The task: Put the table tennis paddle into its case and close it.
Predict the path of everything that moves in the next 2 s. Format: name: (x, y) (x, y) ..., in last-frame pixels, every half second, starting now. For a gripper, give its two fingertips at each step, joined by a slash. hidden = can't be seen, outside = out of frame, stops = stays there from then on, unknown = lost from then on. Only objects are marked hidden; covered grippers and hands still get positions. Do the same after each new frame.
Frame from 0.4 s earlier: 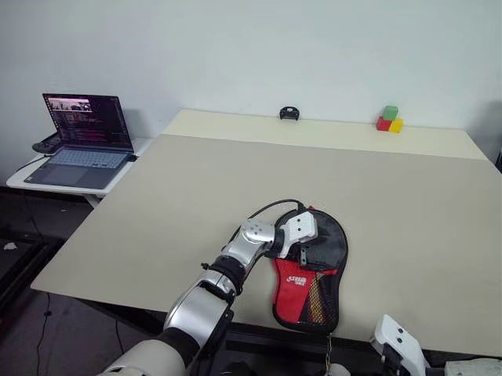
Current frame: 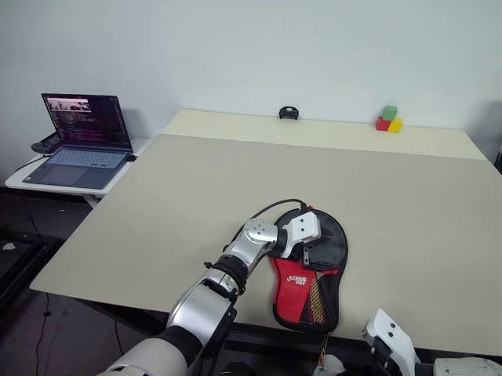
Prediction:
gray plush zipper charm: (329, 370) (353, 352) (331, 343) (310, 345) (311, 349)
left gripper: (335, 267)/(333, 262) (338, 266)/(336, 261) (326, 257)/(322, 248) (304, 241)/(291, 217) (267, 235)/(250, 207)
right gripper: outside (347, 356)/(357, 332) (348, 286)/(361, 263) (346, 226)/(363, 205) (361, 210)/(377, 193)

